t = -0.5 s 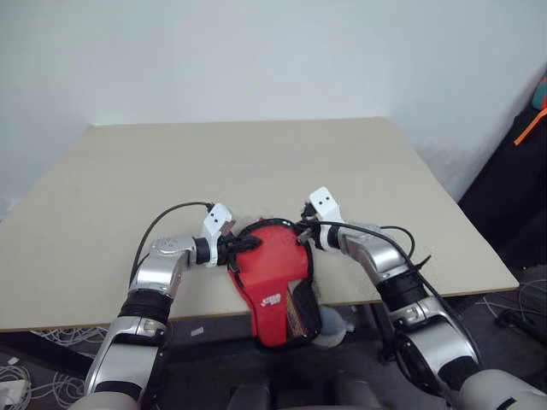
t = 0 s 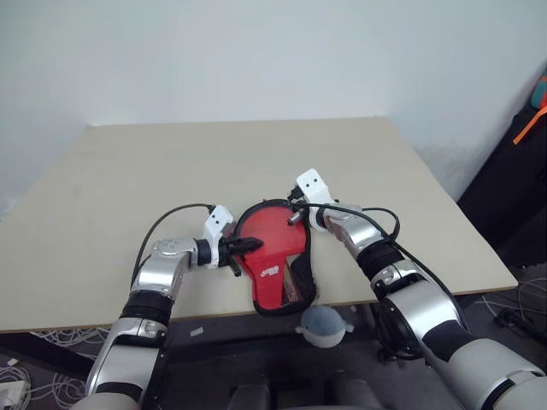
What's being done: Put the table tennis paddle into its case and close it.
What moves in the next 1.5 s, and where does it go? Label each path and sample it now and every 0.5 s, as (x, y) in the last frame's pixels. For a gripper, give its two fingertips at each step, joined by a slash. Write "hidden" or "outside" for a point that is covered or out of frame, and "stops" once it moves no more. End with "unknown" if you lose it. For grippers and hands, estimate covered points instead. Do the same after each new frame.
left gripper: (262, 242)/(261, 245) (263, 243)/(261, 246) (249, 243)/(248, 246) (197, 239)/(196, 243)
right gripper: (273, 202)/(272, 205) (274, 203)/(271, 207) (303, 199)/(295, 206) (351, 200)/(330, 219)

